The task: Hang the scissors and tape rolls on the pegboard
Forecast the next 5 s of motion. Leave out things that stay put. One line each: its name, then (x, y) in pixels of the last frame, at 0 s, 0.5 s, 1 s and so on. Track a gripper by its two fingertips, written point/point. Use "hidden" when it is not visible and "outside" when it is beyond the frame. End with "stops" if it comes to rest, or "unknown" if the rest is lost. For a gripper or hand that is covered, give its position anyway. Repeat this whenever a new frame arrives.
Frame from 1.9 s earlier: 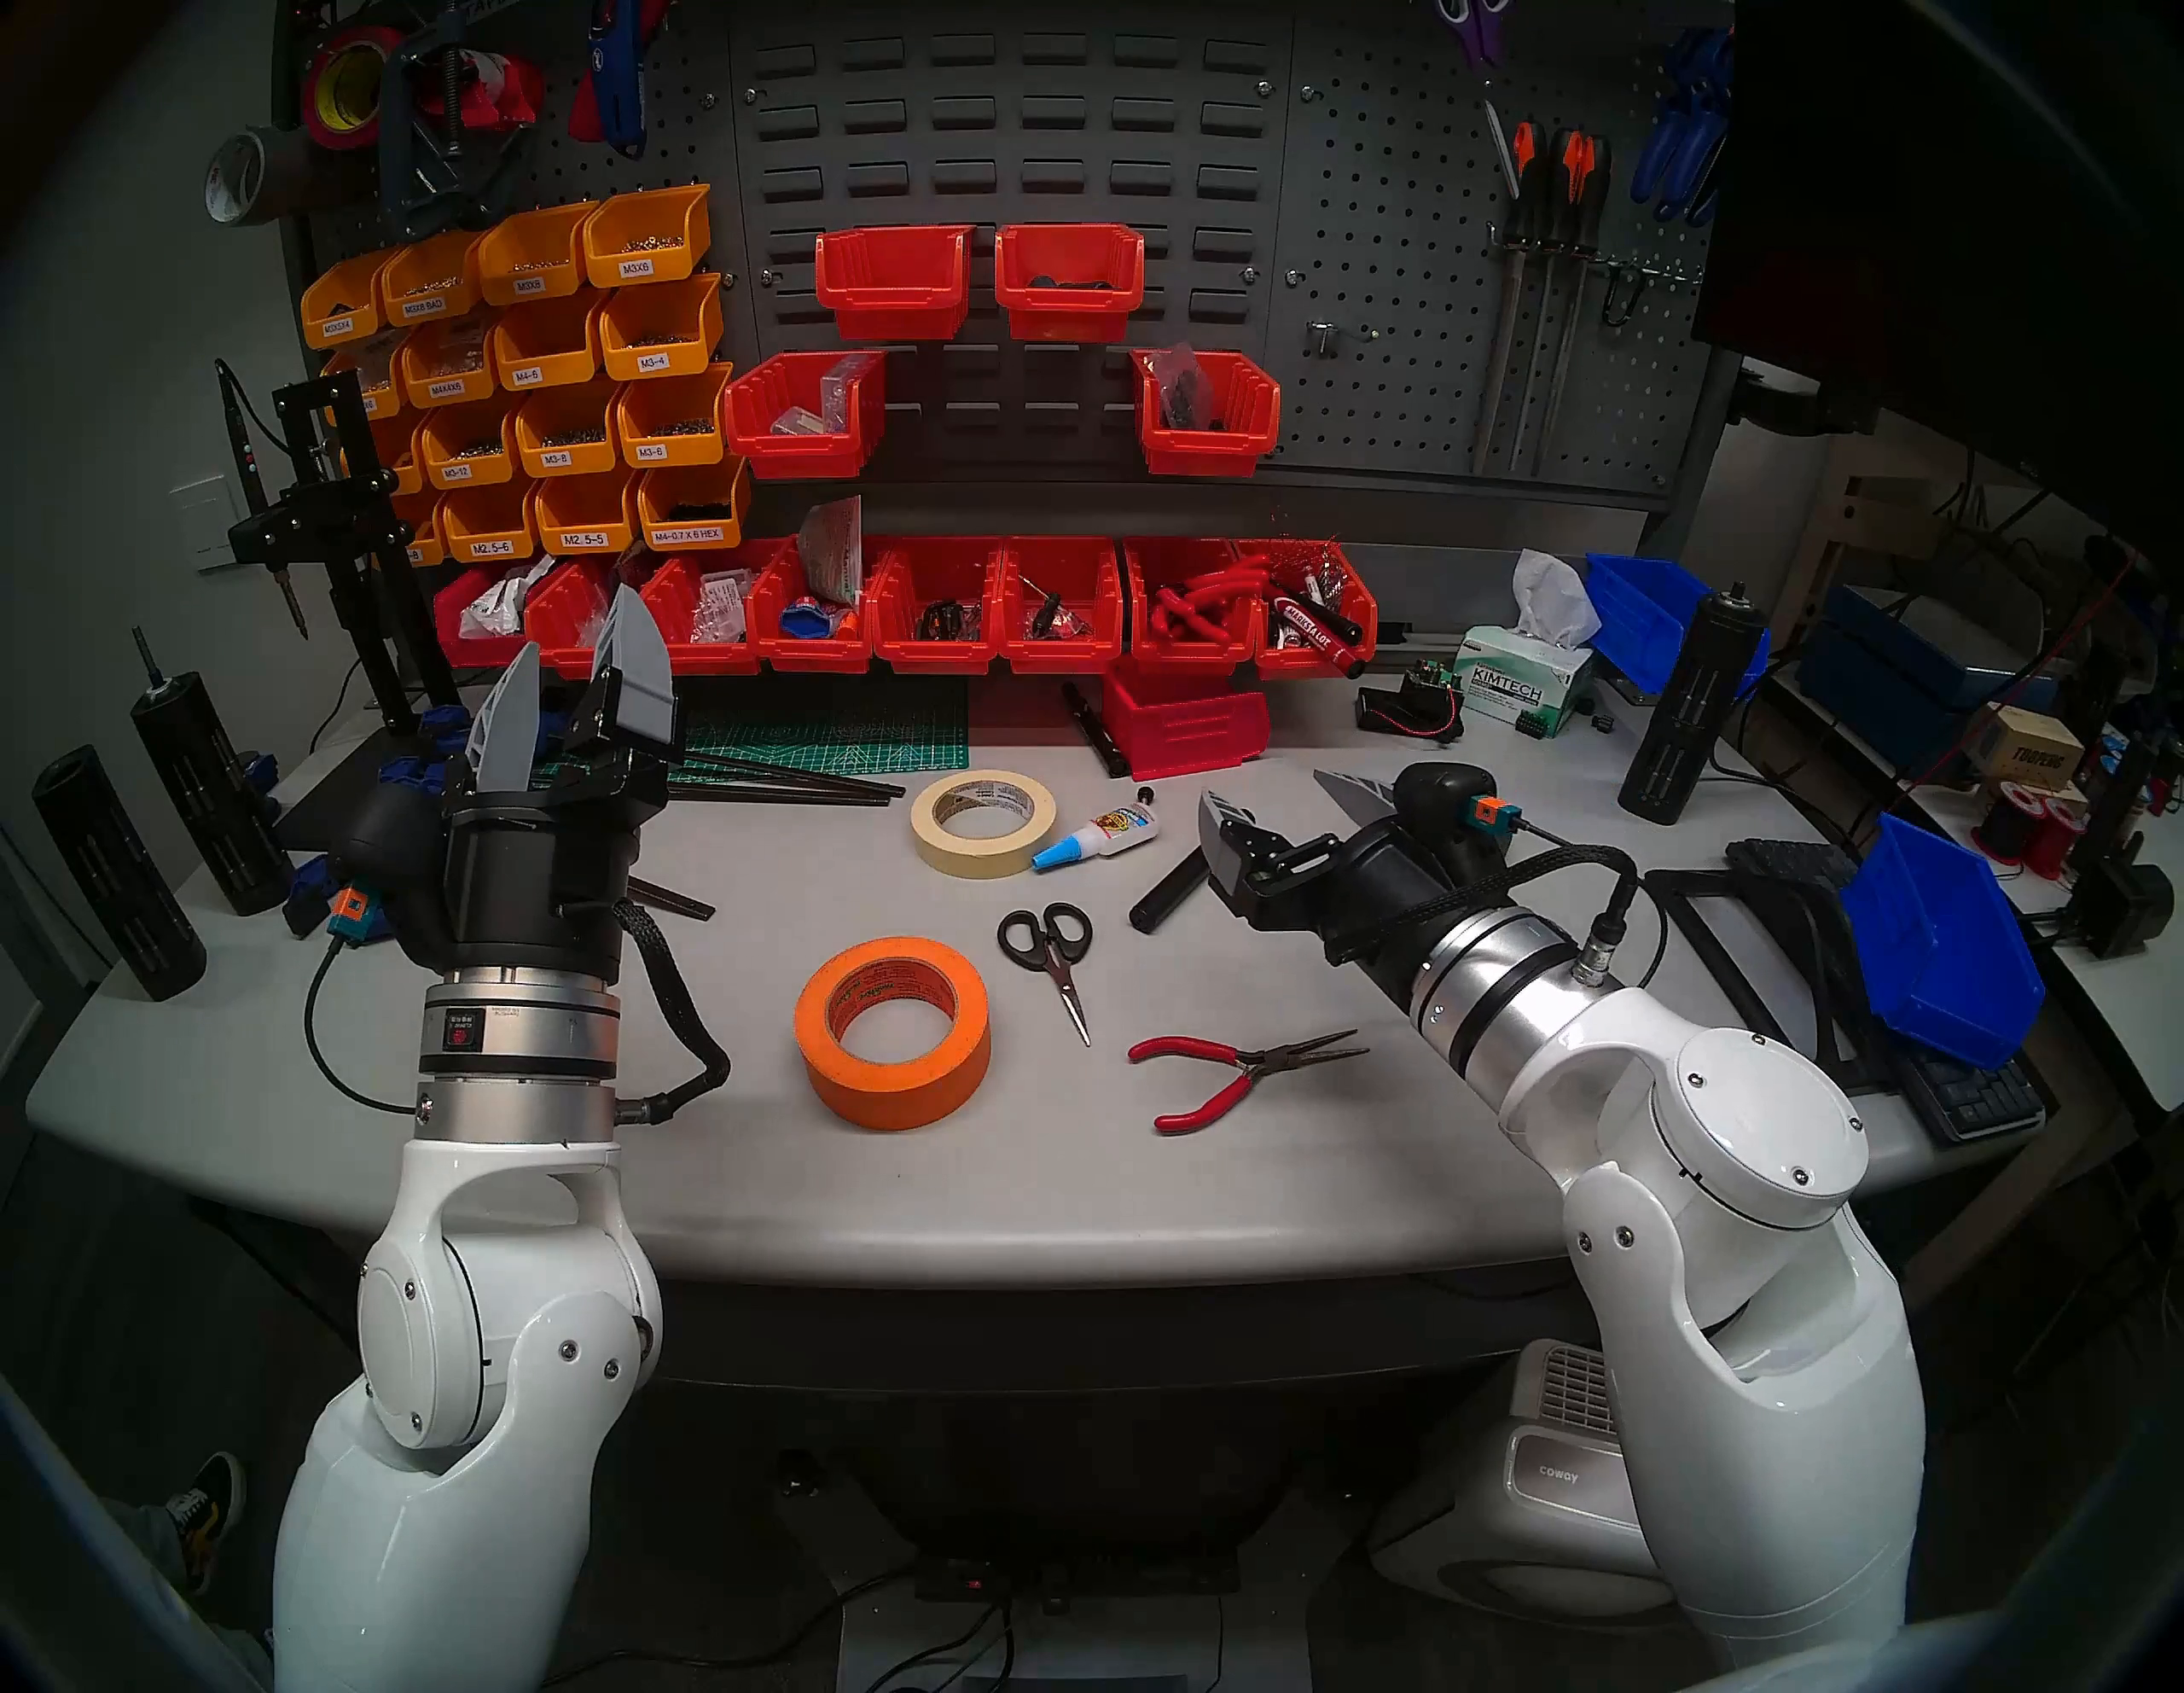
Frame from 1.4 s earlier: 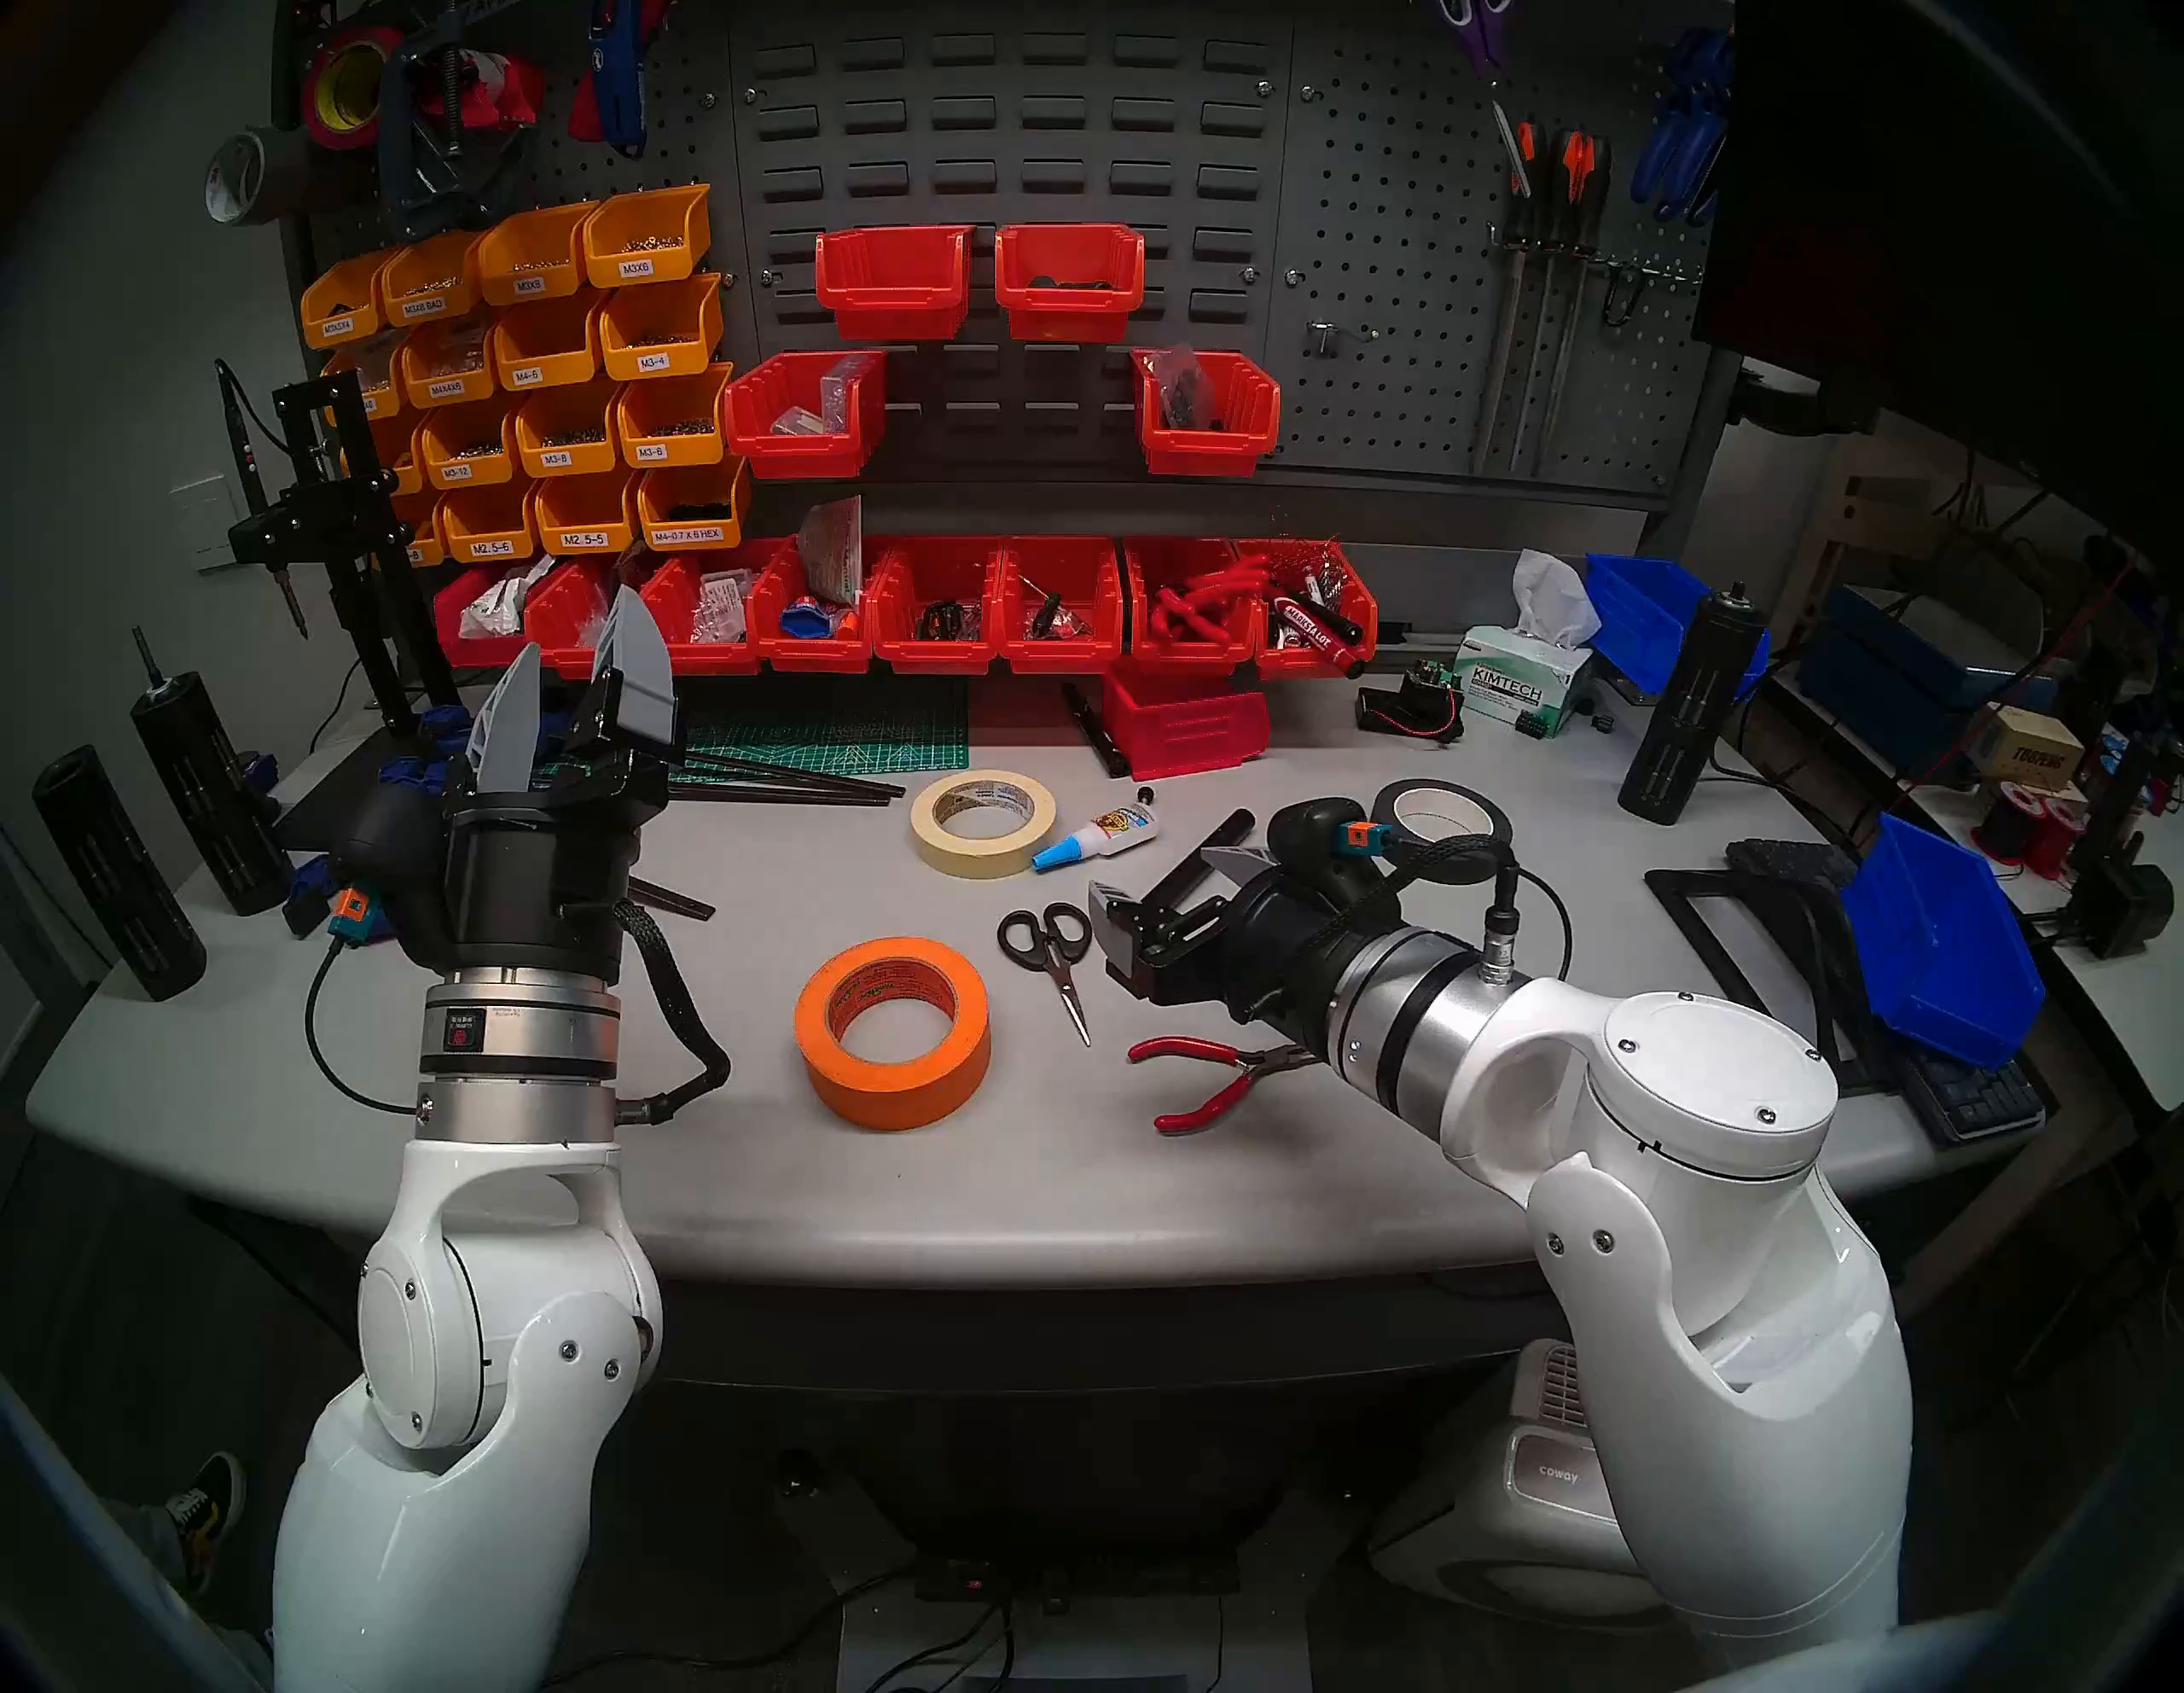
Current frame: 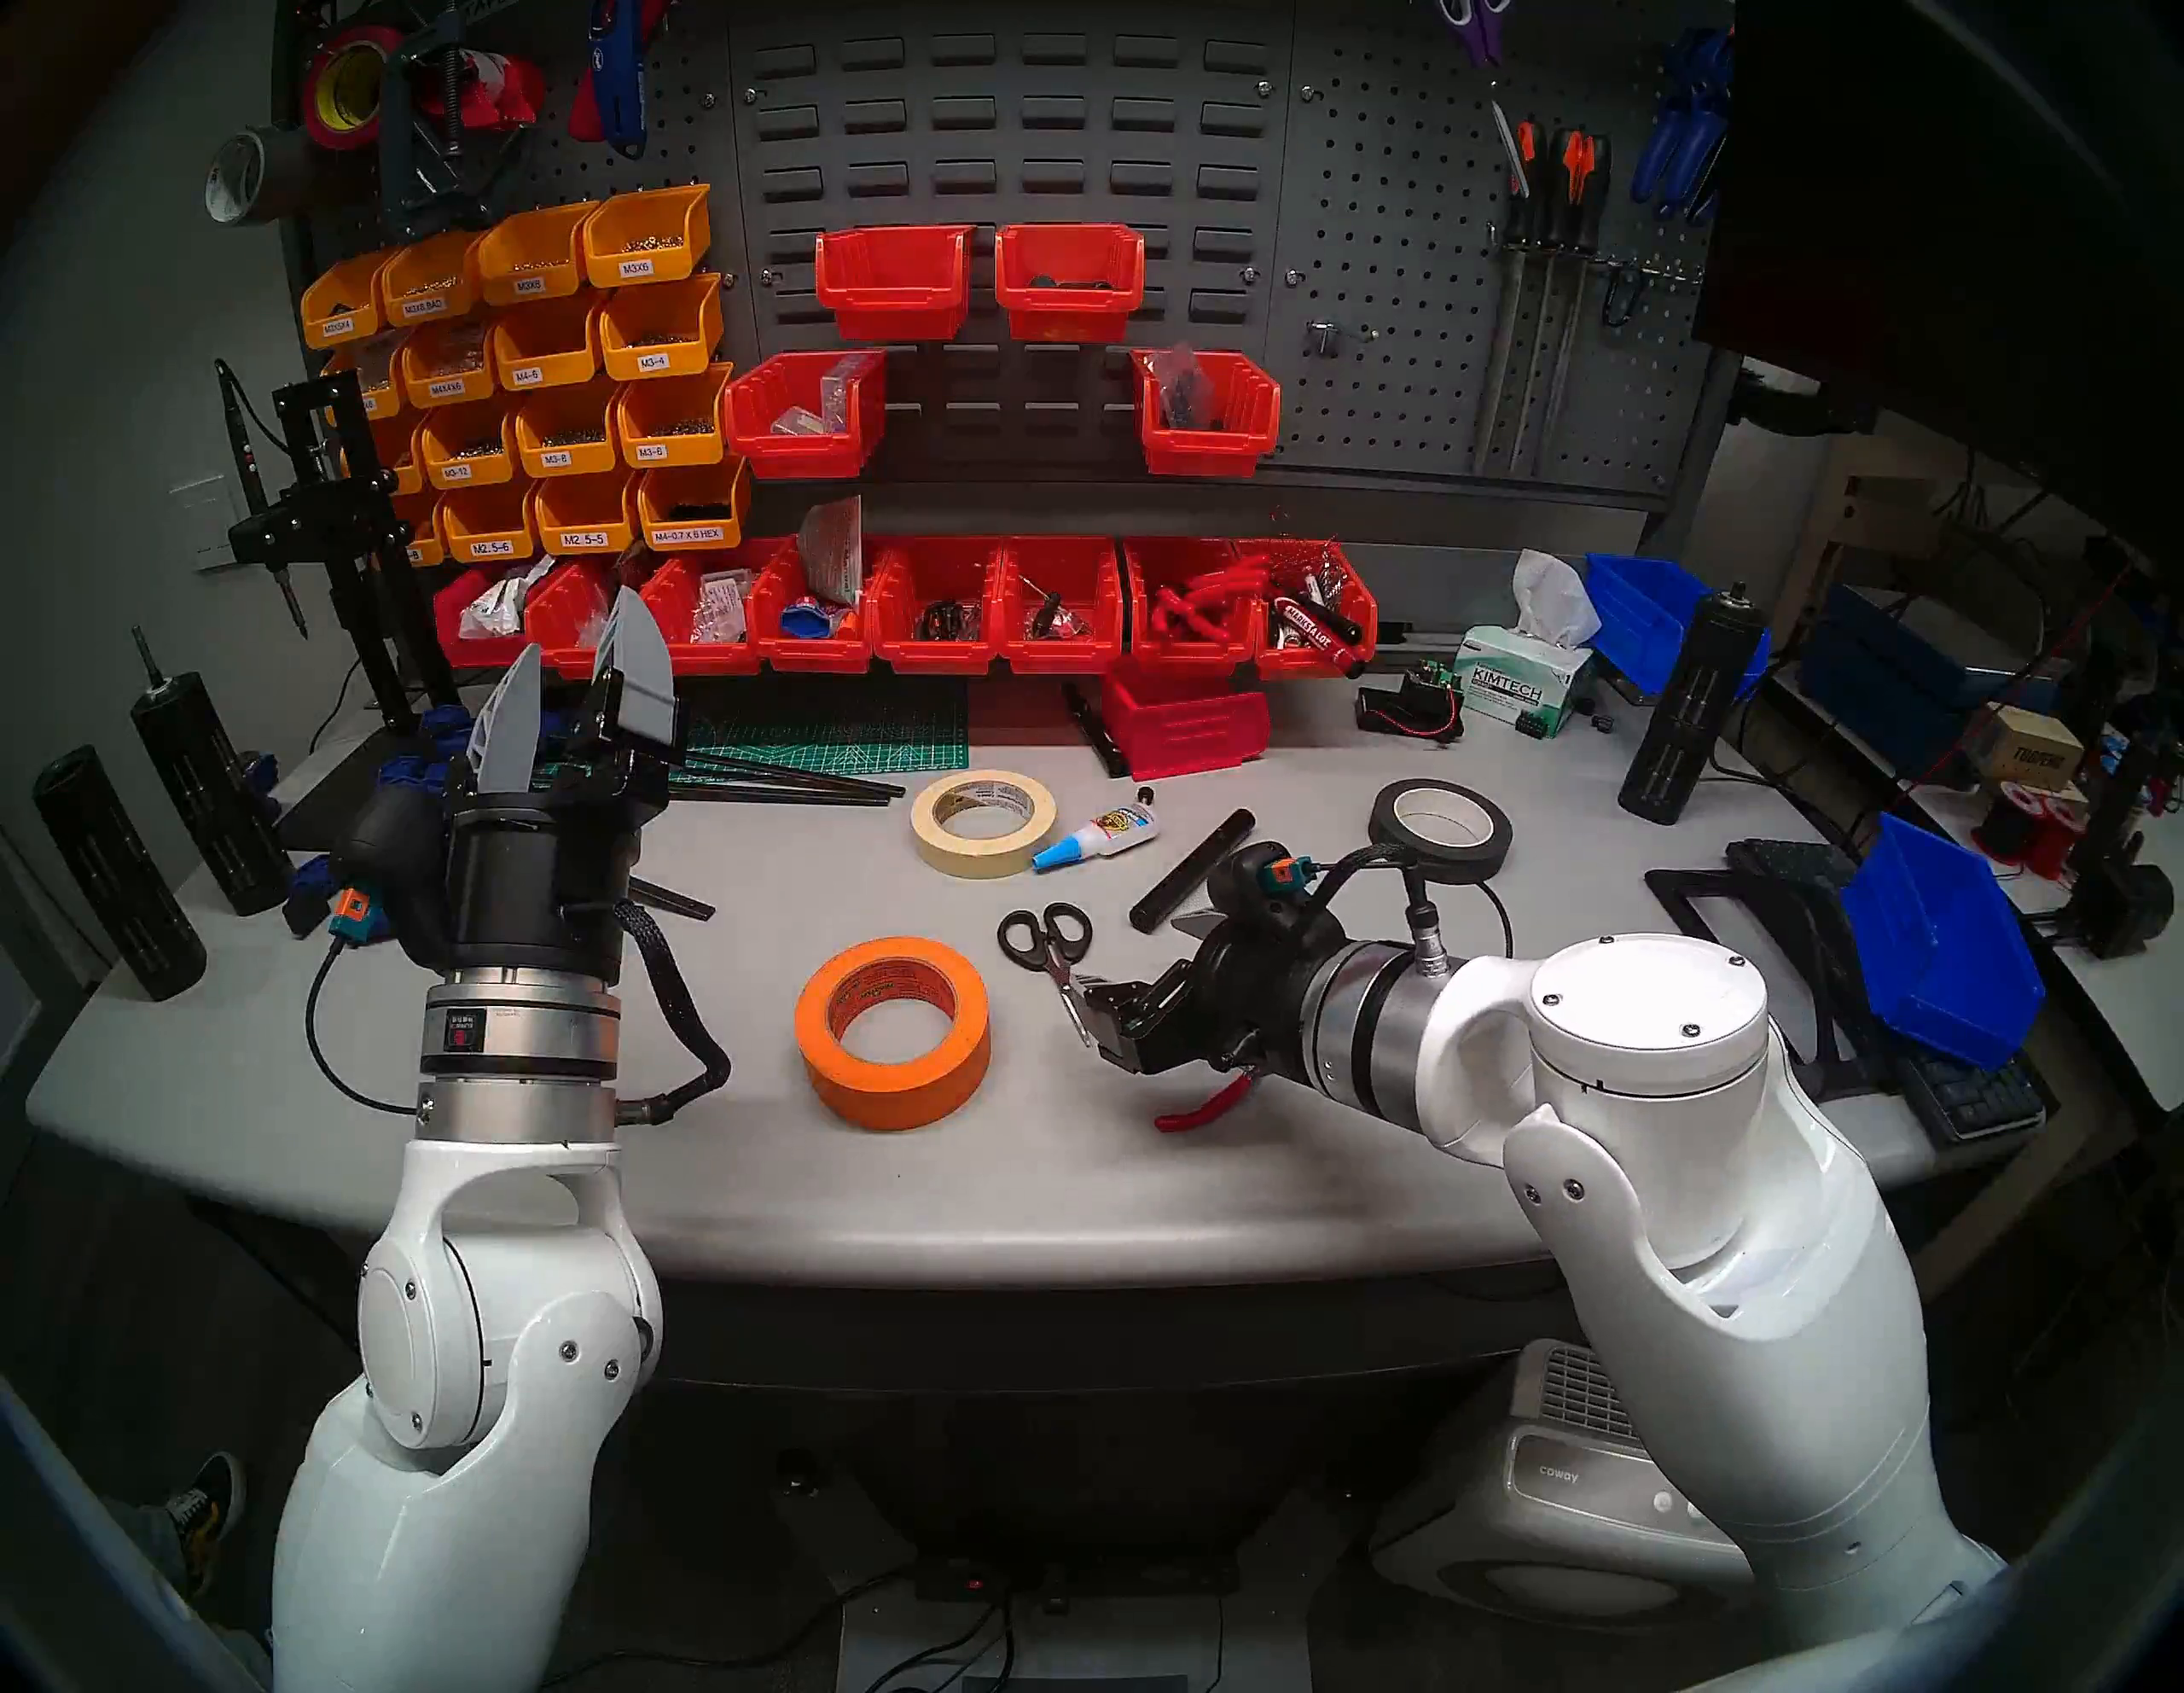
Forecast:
black-handled scissors: (1051, 959) (1051, 959) (1051, 959) (1051, 959) (1051, 956) (1051, 952) (1048, 949) (1044, 952) (1039, 955) (1070, 877) (1124, 745)
robot's right gripper: (1216, 938)/(1118, 995) (1212, 952)/(1121, 1003) (1184, 958)/(1098, 1016) (1176, 937)/(1097, 1004) (1187, 936)/(1116, 1008) (1209, 927)/(1142, 995) (1176, 917)/(1110, 982) (1133, 943)/(1091, 993) (1124, 960)/(1105, 984) (1132, 953)/(1131, 955) (1169, 819)/(1167, 820)

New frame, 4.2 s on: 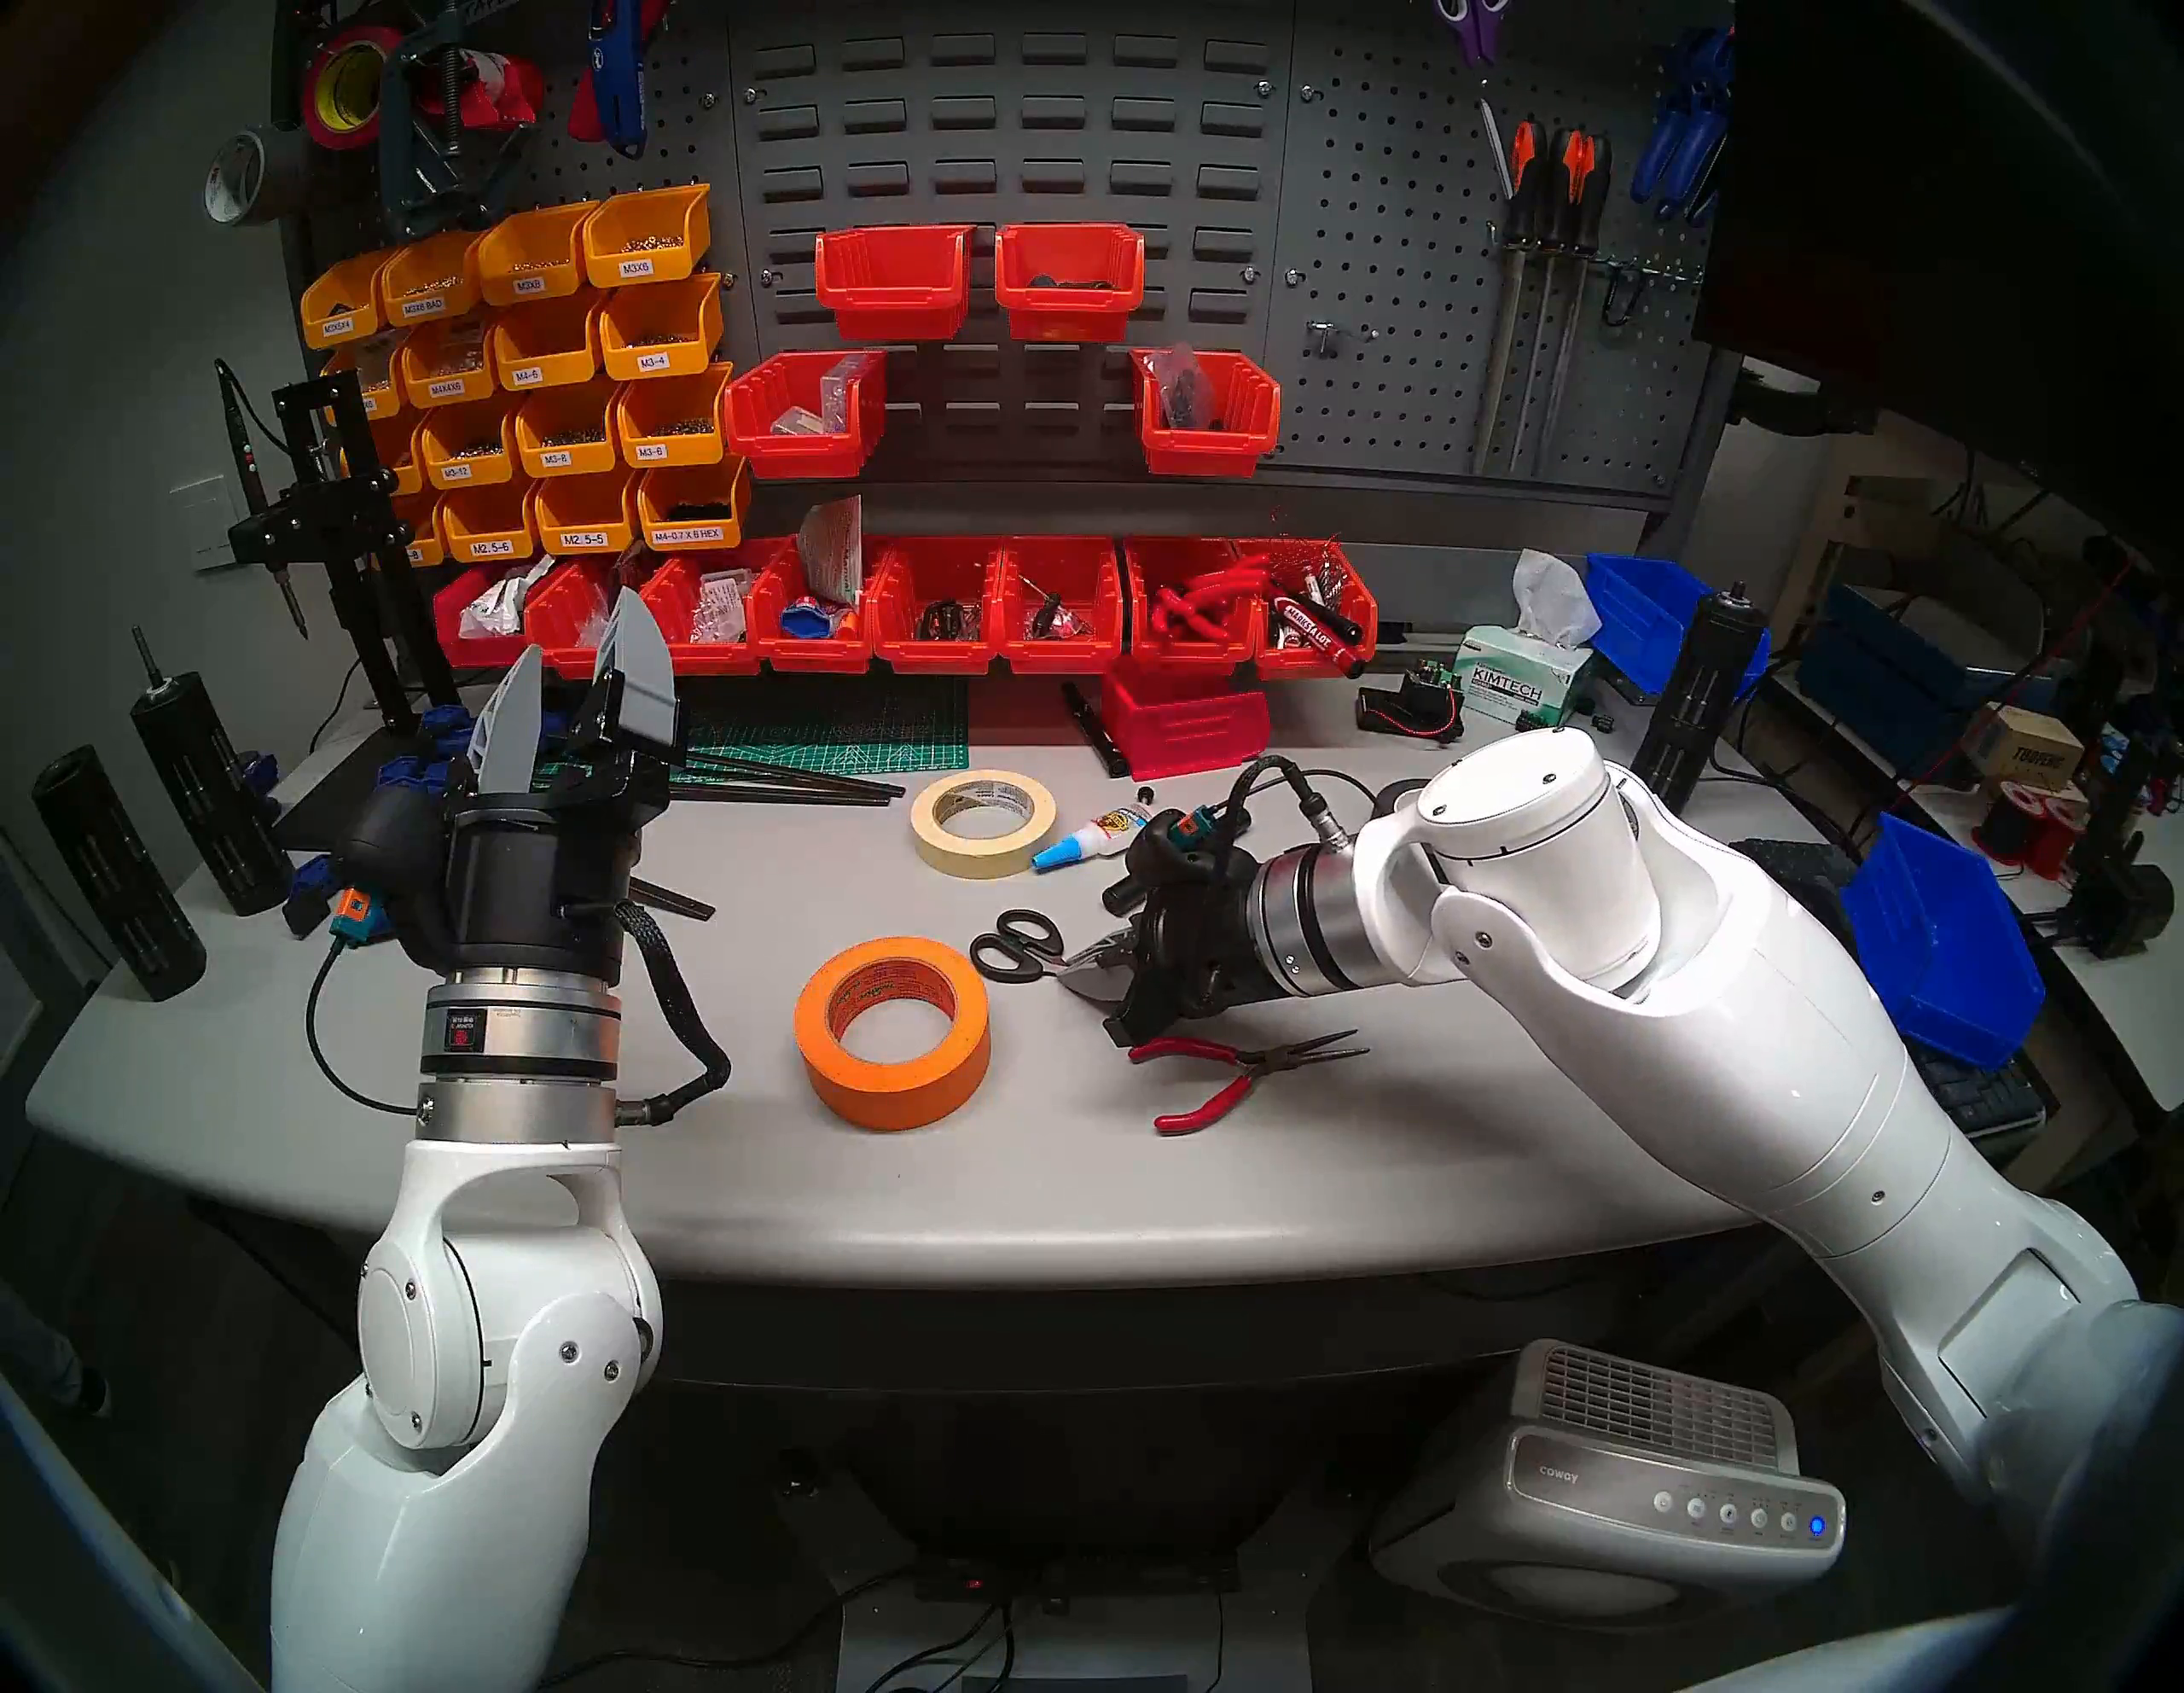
black-handled scissors: (1037, 956) (1092, 824) (1146, 692) (1251, 545) (1358, 434) (1431, 390) (1457, 363) (1438, 355) (1420, 343) (1415, 350) (1414, 366)
robot's right gripper: (1117, 970)/(1114, 974) (1150, 907)/(1148, 909) (1202, 748)/(1200, 750) (1308, 596)/(1304, 597) (1417, 501)/(1414, 502) (1487, 467)/(1484, 468) (1513, 433)/(1510, 433) (1489, 424)/(1486, 424) (1467, 404)/(1464, 405) (1456, 391)/(1453, 392) (1454, 411)/(1451, 411)

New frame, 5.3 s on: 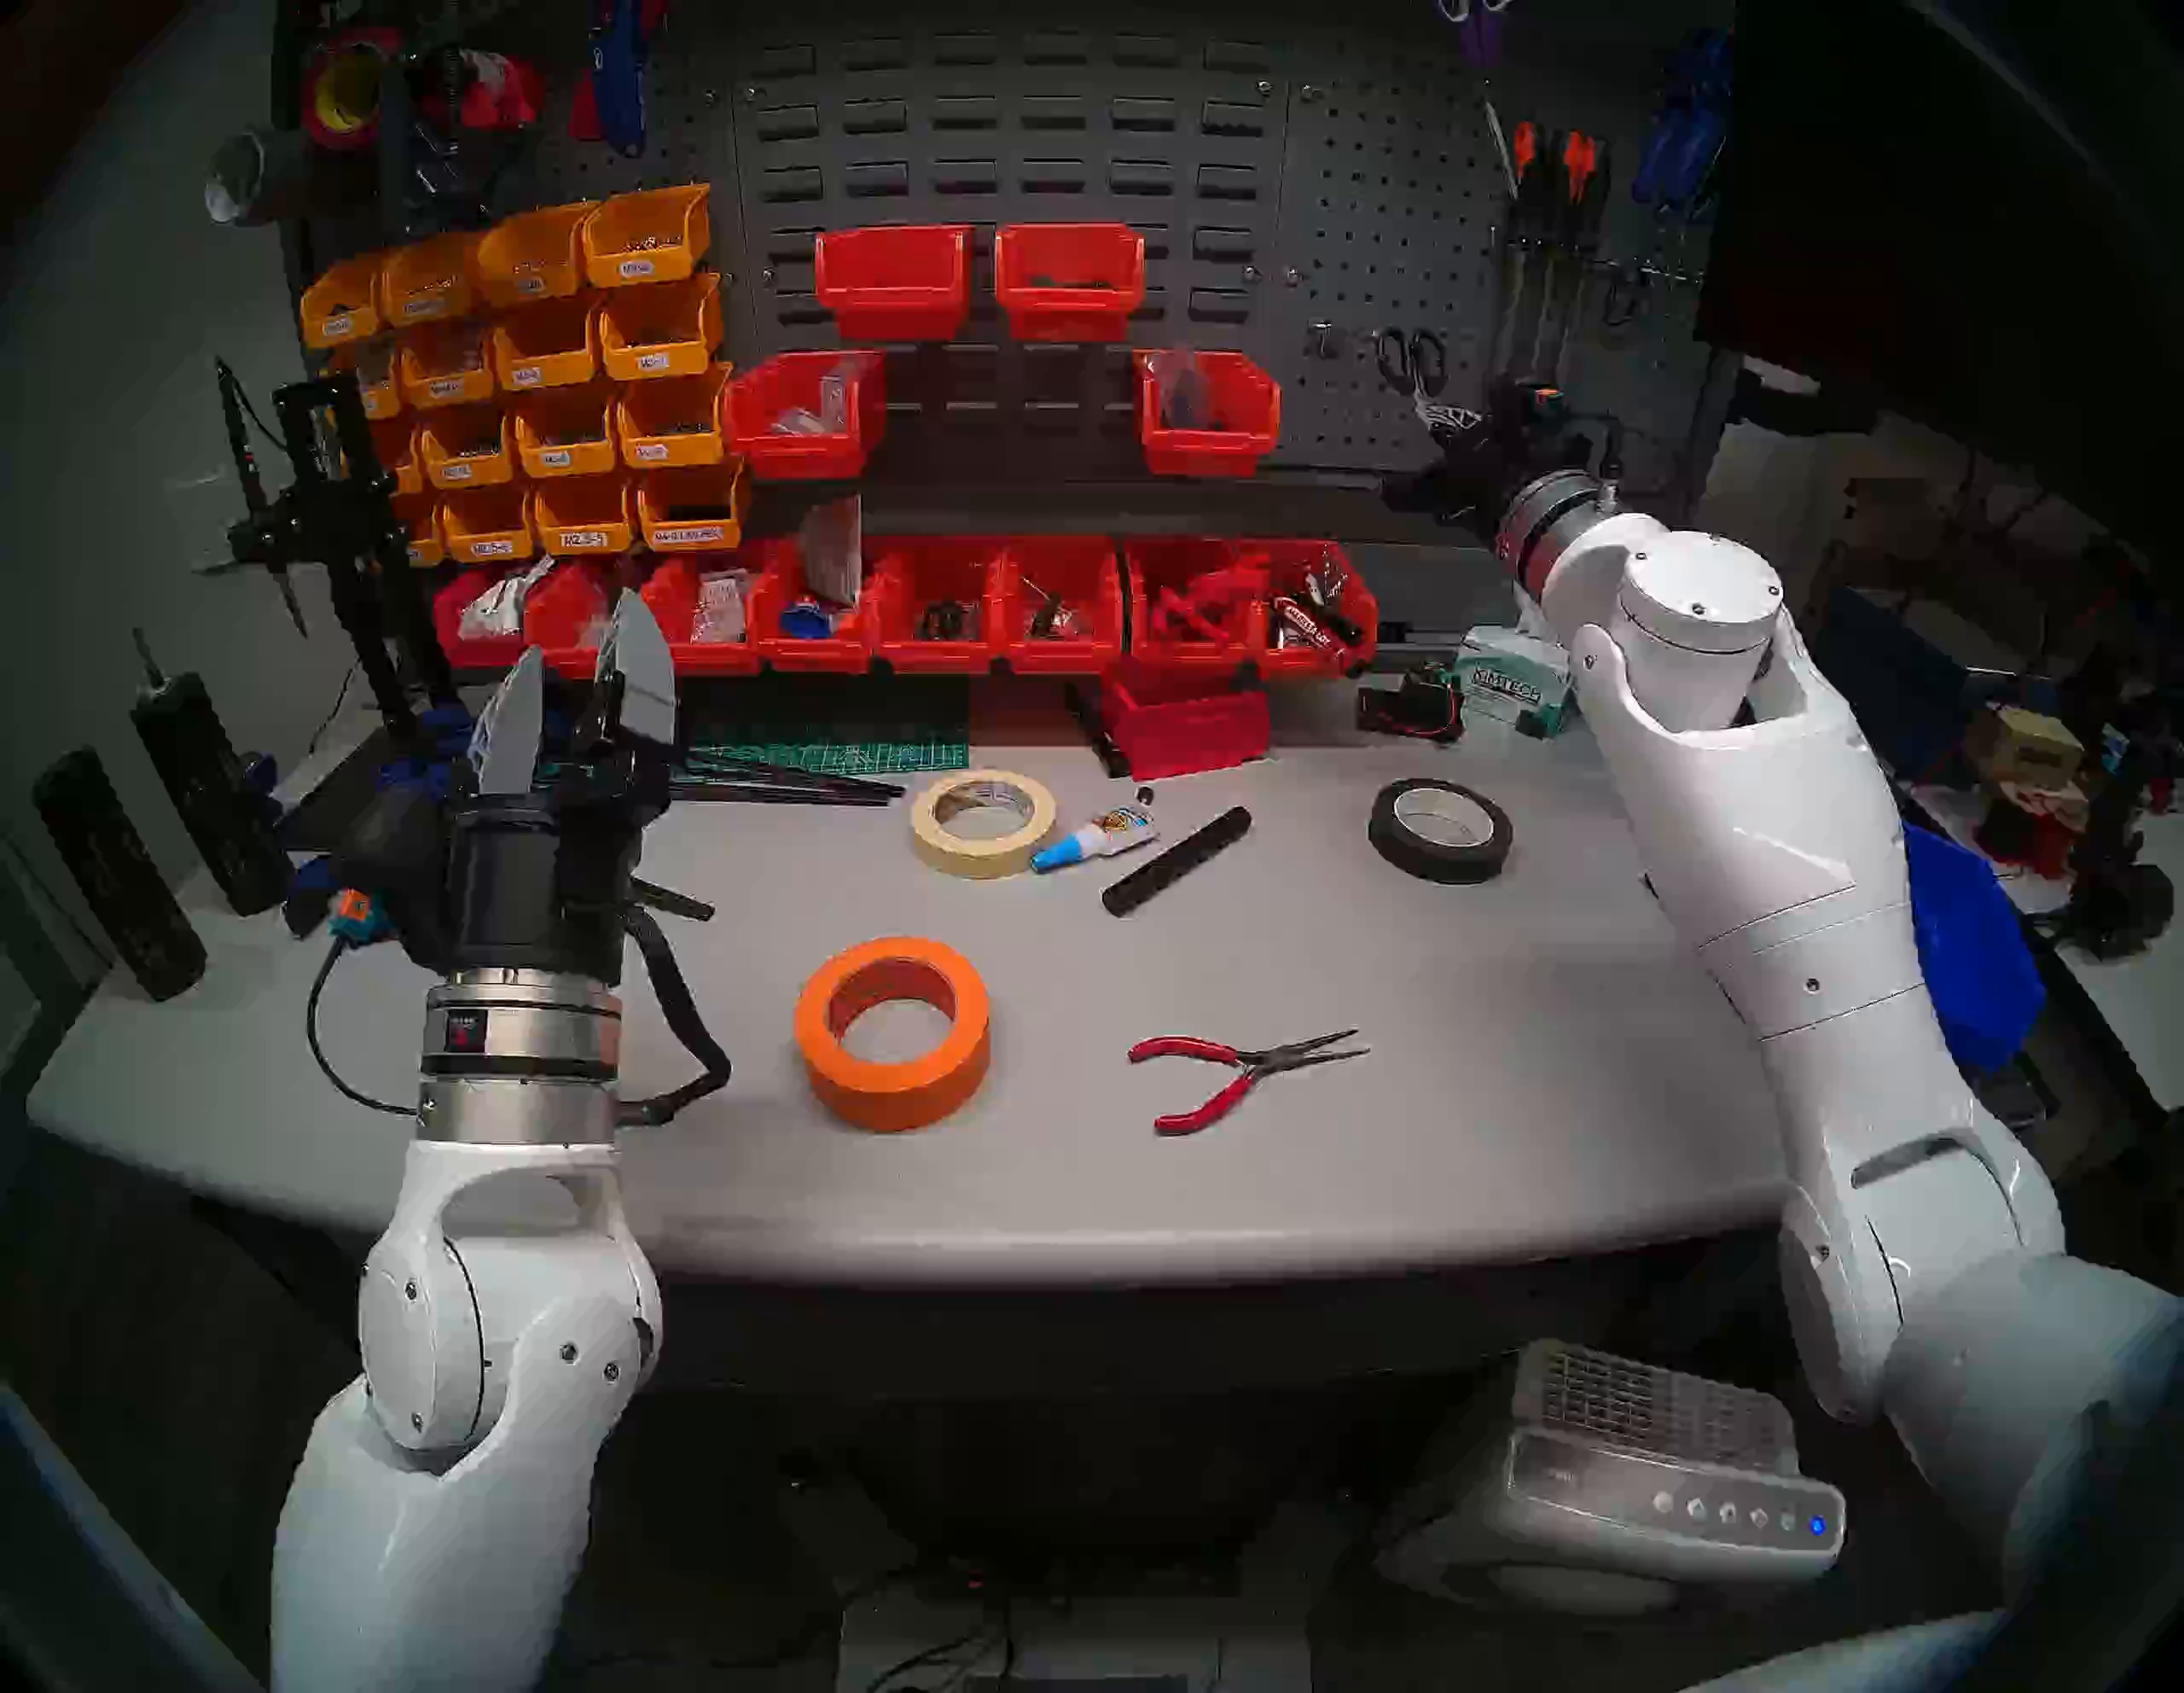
black-handled scissors: (1413, 376) (1417, 361) (1421, 347) (1411, 353) (1397, 367) (1393, 372) (1382, 365) (1368, 364) (1357, 378) stops
robot's right gripper: (1456, 432)/(1453, 432) (1444, 425)/(1441, 426) (1466, 402)/(1463, 402) (1453, 411)/(1450, 412) (1438, 422)/(1435, 423) (1428, 429)/(1425, 430) (1416, 414)/(1413, 415) (1401, 411)/(1394, 413) (1432, 402)/(1369, 418) (1416, 432)/(1346, 459) (1335, 497)/(1266, 536)

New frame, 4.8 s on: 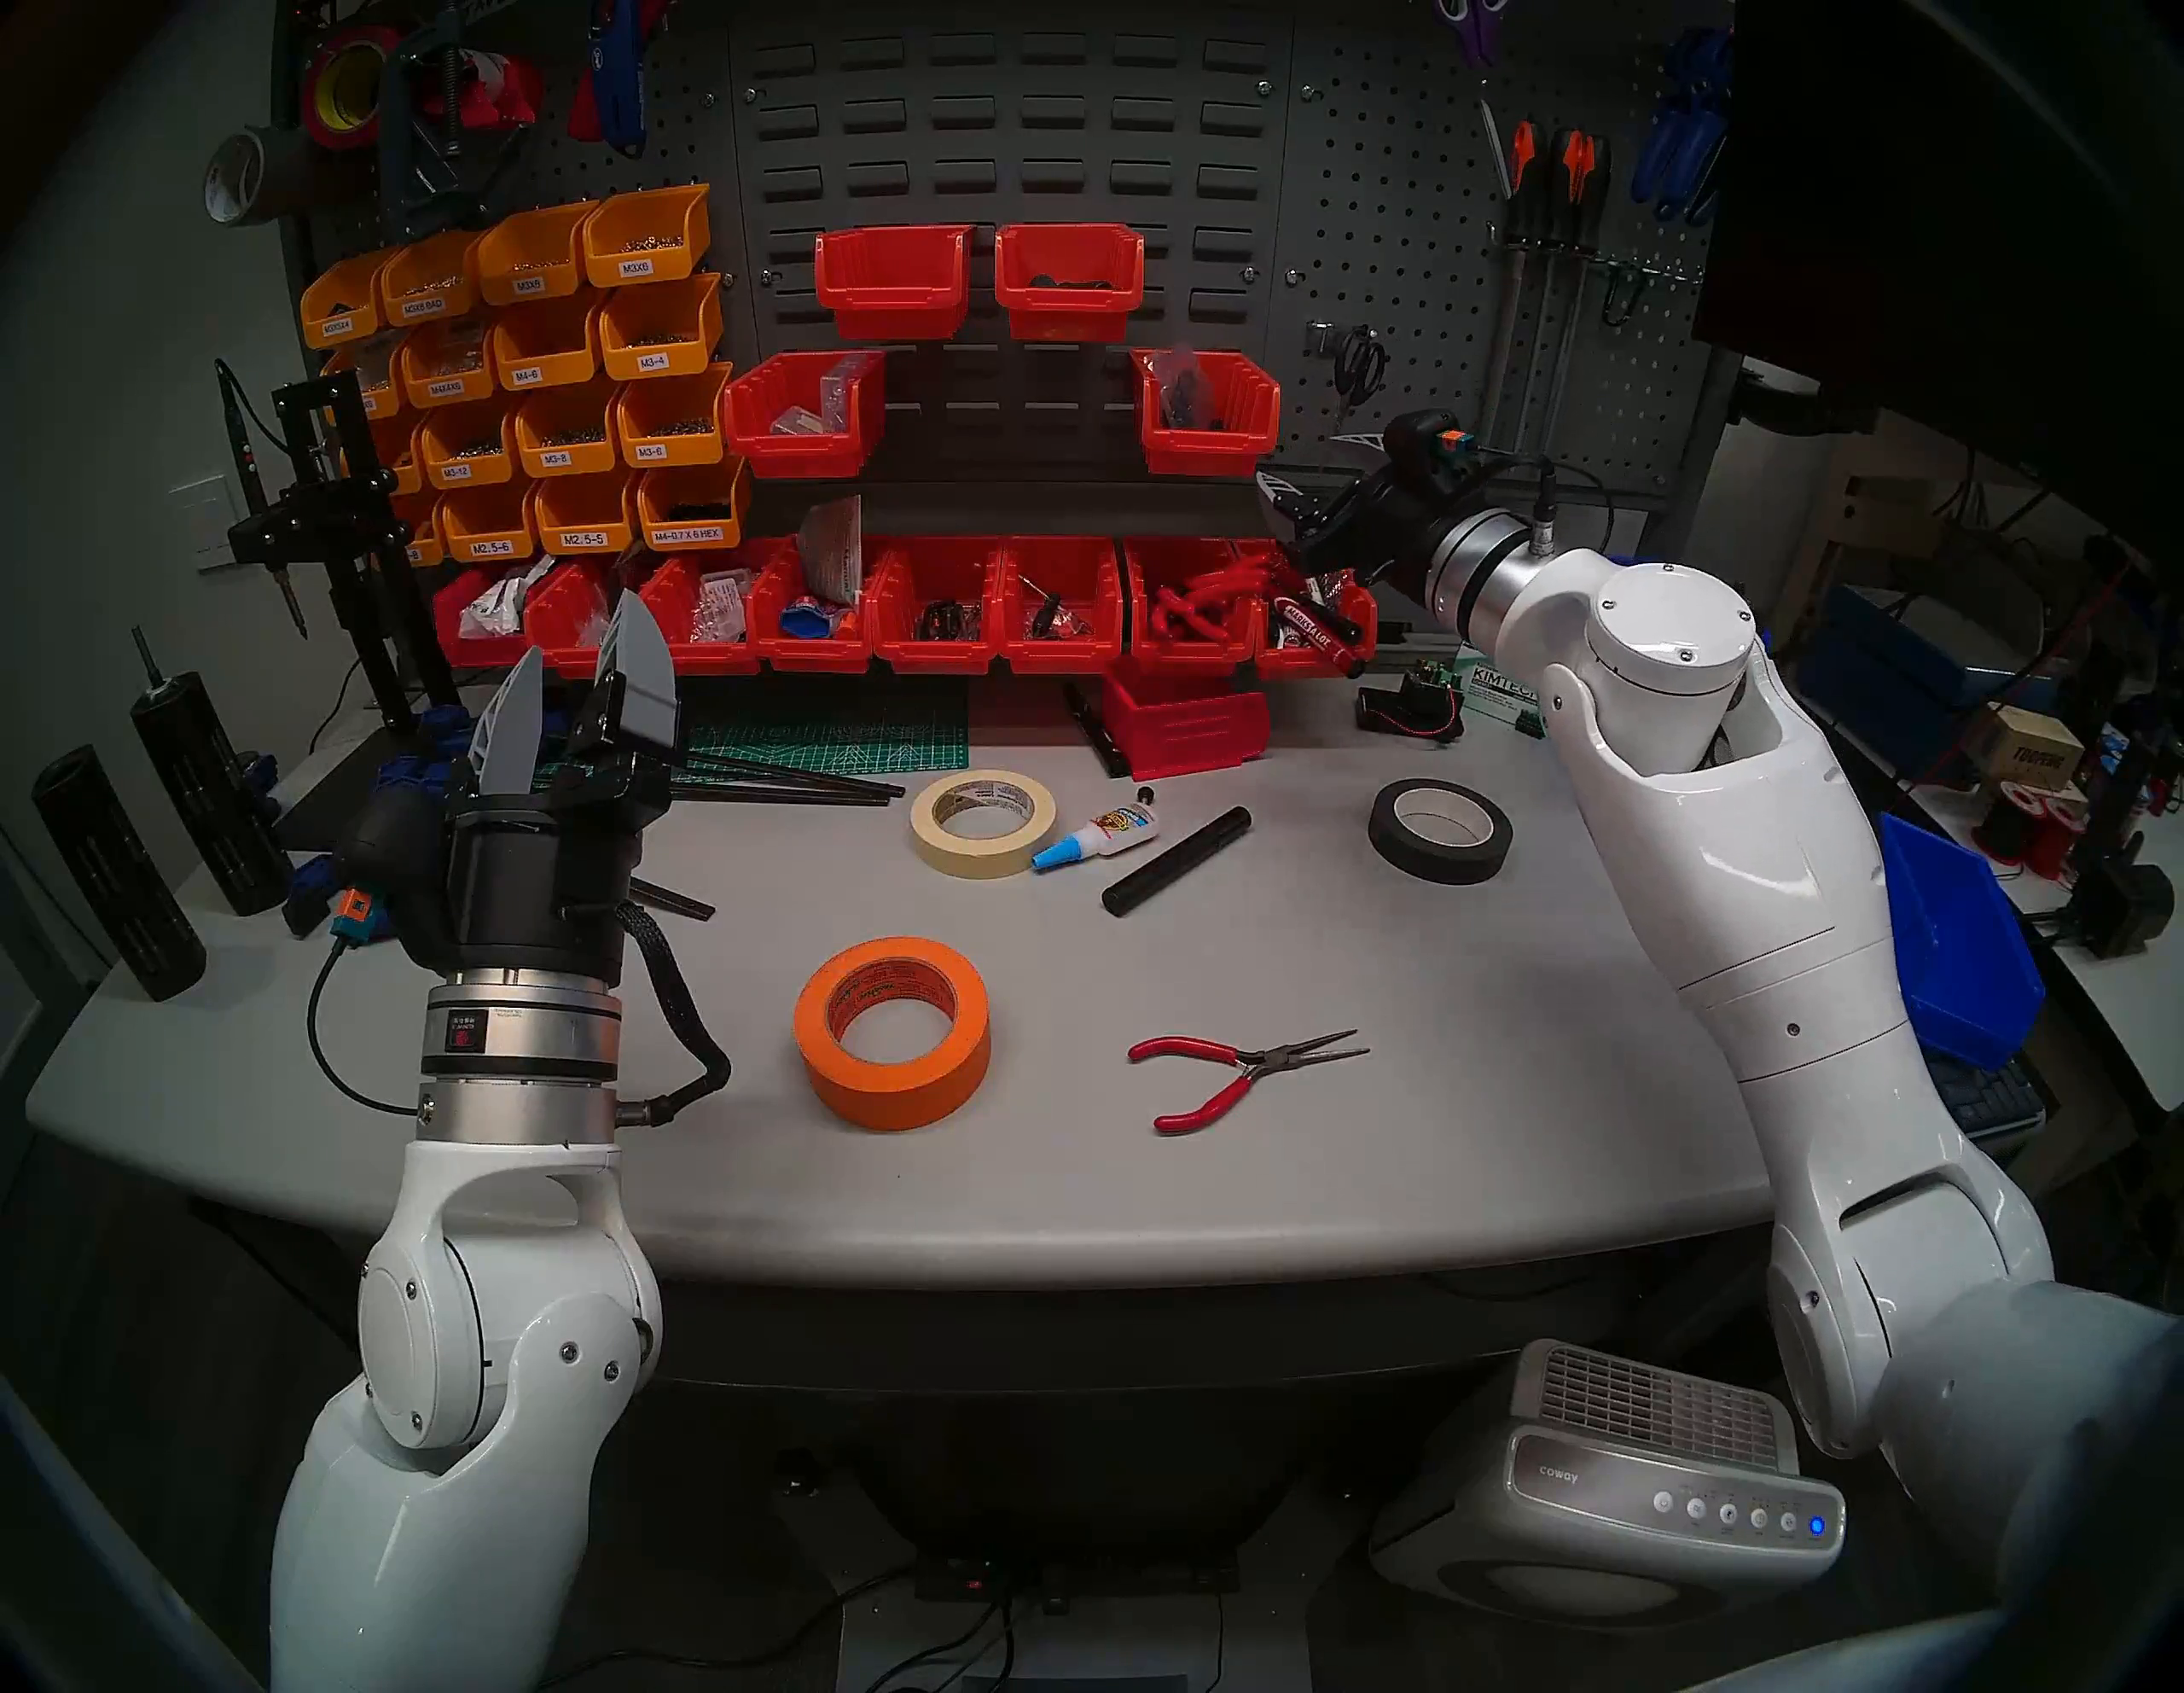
robot's right gripper: (1371, 464)/(1299, 499) (1296, 555)/(1232, 596) (1246, 636)/(1192, 670) (1224, 623)/(1146, 667) (1221, 688)/(1143, 731) (1194, 753)/(1124, 789) (1157, 759)/(1091, 797) (1141, 750)/(1079, 787) (1099, 754)/(1040, 793) (1089, 756)/(1033, 798) (1076, 766)/(1025, 810)

